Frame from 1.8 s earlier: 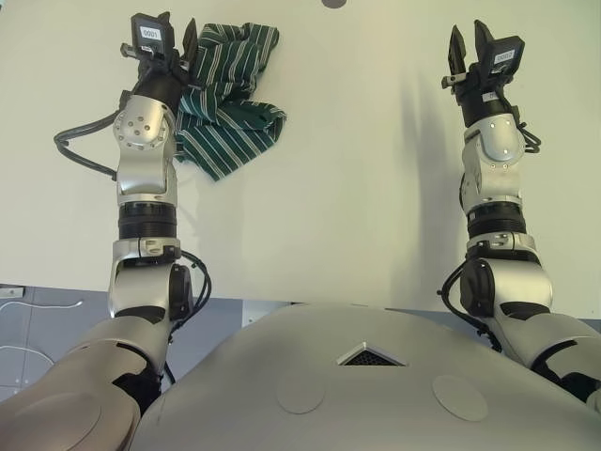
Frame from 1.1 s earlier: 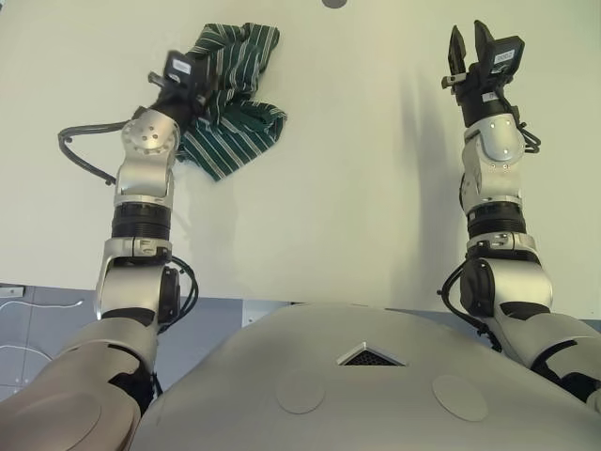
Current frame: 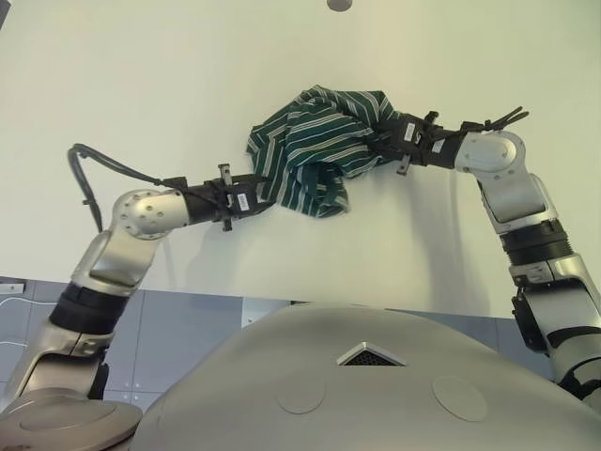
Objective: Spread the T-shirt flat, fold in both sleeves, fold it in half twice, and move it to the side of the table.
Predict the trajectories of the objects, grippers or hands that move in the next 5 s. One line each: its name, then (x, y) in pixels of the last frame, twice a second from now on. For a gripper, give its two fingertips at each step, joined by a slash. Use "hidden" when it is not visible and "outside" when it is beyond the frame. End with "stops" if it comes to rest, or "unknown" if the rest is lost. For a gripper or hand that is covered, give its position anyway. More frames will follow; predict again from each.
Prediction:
green striped T-shirt: (320, 147) (306, 130) (311, 130) (318, 128) (328, 124) (329, 121) (329, 143) (330, 163) (327, 166) (321, 135) (308, 76)
left gripper: (270, 177)/(275, 202) (207, 117)/(215, 139) (238, 156)/(247, 178) (251, 156)/(258, 173) (252, 129)/(256, 139) (234, 89)/(236, 95) (203, 78)/(206, 85) (205, 94)/(207, 101) (211, 101)/(213, 108) (210, 103)/(213, 110) outside
right gripper: (368, 146)/(372, 130) (378, 141)/(381, 130) (381, 146)/(387, 128) (381, 150)/(387, 133) (379, 153)/(382, 143) (406, 122)/(406, 115) (436, 122)/(437, 112) (409, 189)/(410, 161) (383, 214)/(384, 191) (377, 209)/(377, 202) outside

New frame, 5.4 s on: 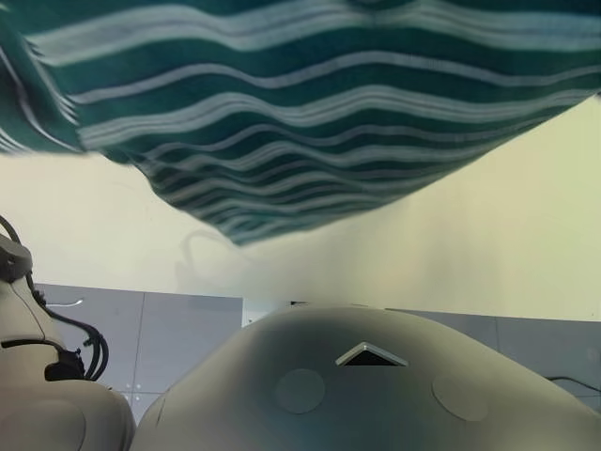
green striped T-shirt: (285, 89) (338, 141) (338, 137) (337, 125) (335, 118) (327, 134) (333, 177) stops
left gripper: outside (244, 0)/(247, 7) (257, 13)/(277, 39) (261, 62)/(278, 91) (262, 115)/(275, 146) (255, 181)/(257, 216) (208, 70)/(229, 114) (200, 104)/(215, 109) (224, 95)/(227, 99) (250, 69)/(255, 73) (235, 26)/(249, 28)
right gripper: outside (441, 22)/(445, 13) (439, 32)/(462, 3) (421, 111)/(437, 86) (404, 184)/(412, 160) (389, 230)/(389, 201) (430, 158)/(443, 129) (441, 114)/(462, 102) (446, 120)/(465, 111) (460, 130)/(464, 126) (452, 110)/(457, 105)

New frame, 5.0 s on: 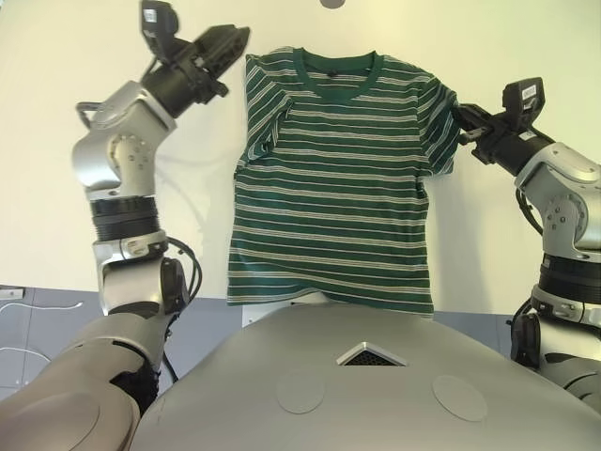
green striped T-shirt: (335, 179) (331, 183) (330, 185) (330, 186) (329, 185) (327, 182) (330, 149) (333, 108) (349, 111) (393, 114) (411, 121)
left gripper: (235, 26)/(249, 28) (261, 117)/(283, 168) (252, 203)/(252, 244) (248, 265)/(240, 288) (245, 270)/(244, 276) (235, 241)/(235, 247) (242, 149)/(243, 155) (225, 24)/(237, 27) (195, 5)/(222, 10) (214, 16)/(242, 36) (241, 54)/(262, 79)
right gripper: (452, 110)/(457, 105) (376, 117)/(380, 110) (420, 205)/(421, 186) (448, 266)/(445, 241) (435, 282)/(431, 264) (408, 281)/(408, 276) (423, 183)/(424, 178) (452, 43)/(465, 39) (452, 22)/(477, 18) (409, 78)/(427, 62) (390, 135)/(401, 111)

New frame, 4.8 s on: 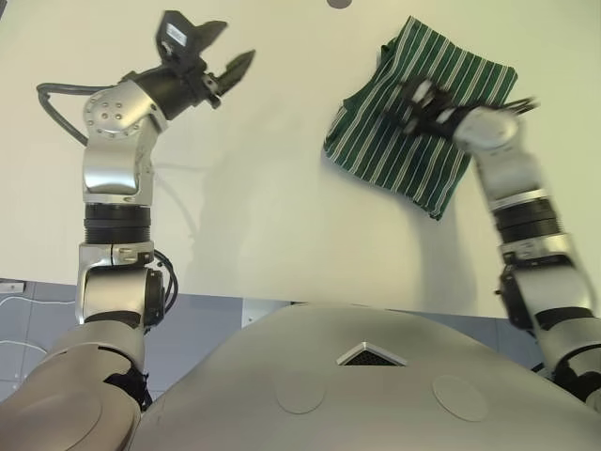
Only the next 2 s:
green striped T-shirt: (420, 116) (397, 128) (374, 139) (369, 139) (364, 150)
left gripper: (226, 23)/(254, 51) (263, 100)/(274, 122) (301, 176)/(293, 193) (303, 188)/(299, 198) (306, 141)/(305, 147)
right gripper: (384, 112)/(396, 88) (399, 170)/(409, 144) (415, 228)/(421, 200) (407, 228)/(410, 215) (423, 178)/(425, 171)

